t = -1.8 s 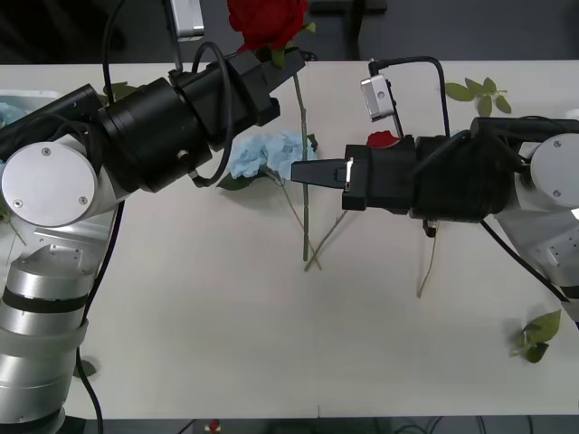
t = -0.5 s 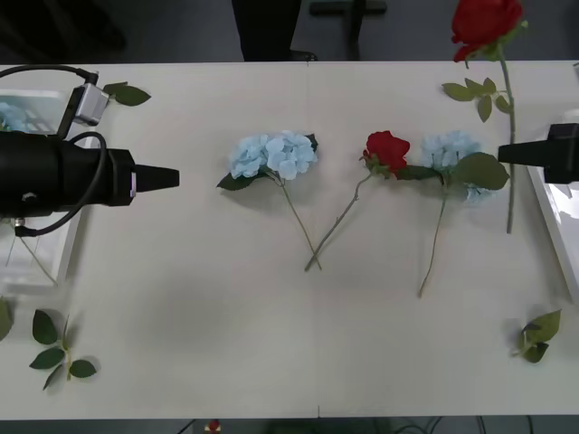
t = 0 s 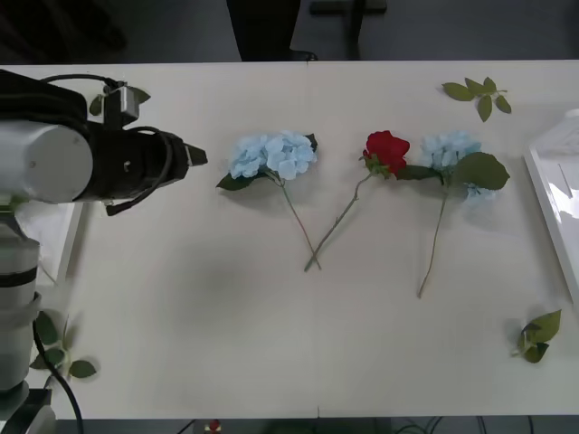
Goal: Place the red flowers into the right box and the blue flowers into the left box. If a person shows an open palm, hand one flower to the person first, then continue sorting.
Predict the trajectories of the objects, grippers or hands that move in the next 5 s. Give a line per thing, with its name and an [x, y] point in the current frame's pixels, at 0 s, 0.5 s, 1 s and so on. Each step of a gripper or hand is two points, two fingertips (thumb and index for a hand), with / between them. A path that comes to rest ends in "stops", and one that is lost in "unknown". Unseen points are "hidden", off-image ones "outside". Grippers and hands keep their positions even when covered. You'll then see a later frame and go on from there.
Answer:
blue hydrangea with dark leaves: [273, 179] [273, 179] [274, 179] [275, 178] [273, 177] [270, 175] [271, 175] [271, 175] [271, 175] [269, 174] [261, 173]
blue hydrangea with large leaf: [451, 190] [451, 190] [451, 190] [451, 190] [451, 190] [451, 190] [451, 190] [454, 178] [459, 157] [453, 134] [401, 100]
left gripper: [203, 155]/[206, 160] [249, 178]/[252, 189] [257, 183]/[265, 186] [265, 187]/[277, 184] [271, 189]/[284, 182] [267, 186]/[276, 178] [254, 187]/[262, 174] [253, 189]/[262, 174] [261, 190]/[277, 175] [267, 190]/[288, 176] [265, 189]/[283, 177]
right gripper: outside outside outside outside [469, 202]/[469, 209] [429, 220]/[429, 227] [421, 228]/[421, 235] [425, 220]/[427, 226] [437, 203]/[442, 208] [436, 185]/[442, 189] [381, 162]/[384, 169]

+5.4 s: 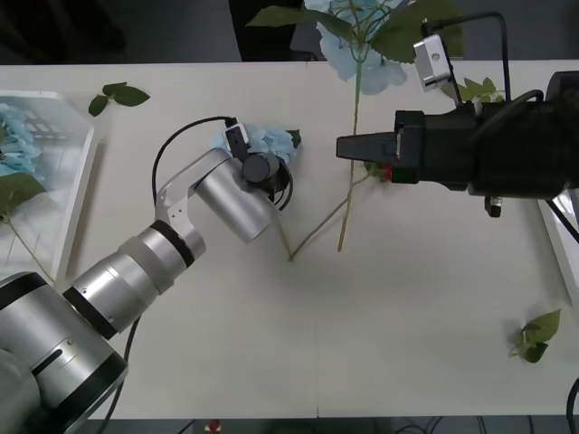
blue hydrangea with large leaf: [359, 72] [361, 65] [363, 57] [365, 50] [365, 50] [365, 50] [366, 46] [369, 38] [343, 31] [202, 28] hidden
left gripper: [262, 187]/[279, 177] [247, 165]/[265, 162] [232, 143]/[251, 146] [217, 121]/[237, 131] [294, 132]/[313, 158] [343, 173]/[362, 206] [358, 176]/[374, 194] [361, 171]/[371, 184] [336, 162]/[340, 170] [197, 130]/[201, 136] outside
right gripper: [337, 144]/[337, 152] [338, 132]/[338, 140] [338, 120]/[338, 128] [338, 108]/[338, 117] [338, 108]/[338, 117] [338, 108]/[338, 117] [339, 107]/[338, 117] [341, 104]/[337, 117] [345, 101]/[338, 116] [363, 98]/[353, 111] [369, 127]/[364, 137]

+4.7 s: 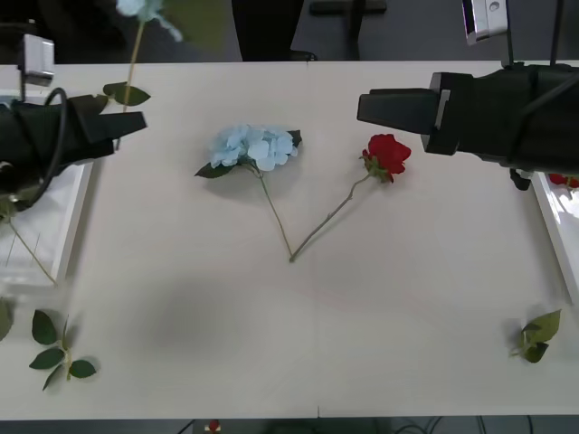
small red rose: [361, 183] [361, 183] [361, 183] [361, 183] [361, 183] [361, 183] [367, 190] [394, 108] [384, 42] [369, 25] [366, 23]
blue hydrangea with large leaf: [145, 27] hidden [2, 161] stops
right gripper: [370, 97]/[358, 108] [369, 147]/[367, 156] [366, 156]/[365, 165] [357, 167]/[364, 177] [346, 177]/[364, 191] [345, 186]/[364, 200] [359, 192]/[366, 196] [390, 111]/[396, 115] [380, 41]/[386, 43] [363, 19]/[370, 21] [352, 13]/[361, 12]
human hand: outside outside outside outside [252, 113]/[284, 141] [256, 126]/[288, 152] [257, 127]/[287, 153] [262, 126]/[288, 153] [316, 101]/[321, 122] [356, 85]/[354, 100] [360, 81]/[365, 97]

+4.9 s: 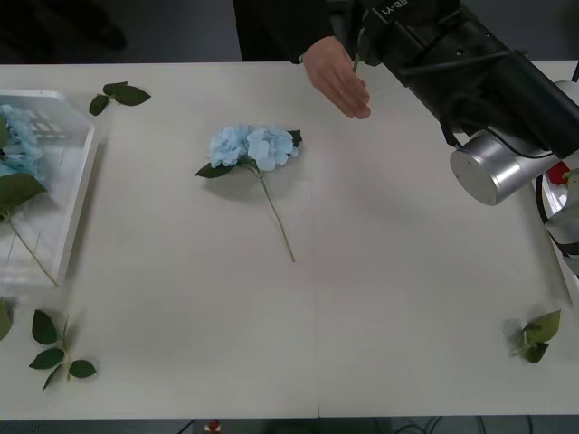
blue hydrangea with dark leaves: [254, 172] [254, 172] [254, 172] [254, 172] [254, 172] [254, 172] [255, 171] [257, 165] [256, 166] [249, 167] [231, 158]
left gripper: outside outside outside [86, 133]/[90, 140] [207, 131]/[213, 135] [269, 184]/[286, 171] [252, 185]/[269, 176] [257, 173]/[263, 169] [255, 170]/[260, 167] [247, 170]/[253, 168] [231, 156]/[237, 156]
right gripper: [359, 14]/[366, 14] [324, 9]/[339, 2] [330, 18]/[343, 12] [402, 63]/[407, 57] [426, 104]/[441, 91] [440, 118]/[495, 79] [491, 162]/[525, 103] [547, 188]/[558, 118] [572, 191]/[576, 127] [568, 197]/[571, 130] [565, 199]/[566, 132]
human hand: [363, 84]/[368, 99] [348, 71]/[353, 87] outside outside outside outside outside outside outside outside outside

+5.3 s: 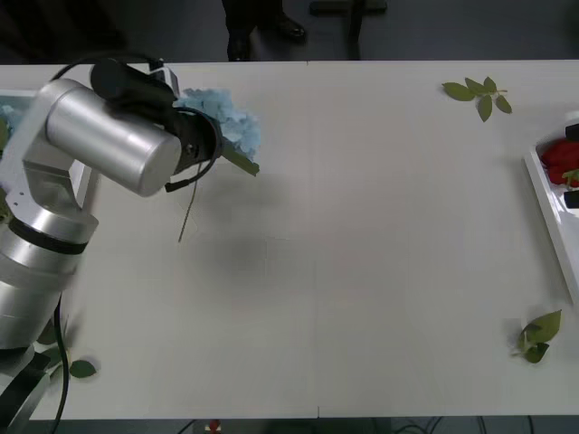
blue hydrangea with dark leaves: [207, 143] [132, 115] [55, 131] [6, 164] [3, 205] [7, 217] [12, 215] [29, 215] stops
left gripper: [208, 140]/[214, 143] [134, 117]/[138, 120] outside outside outside outside outside outside [43, 129]/[43, 137] [160, 132]/[160, 139] [164, 129]/[168, 145]

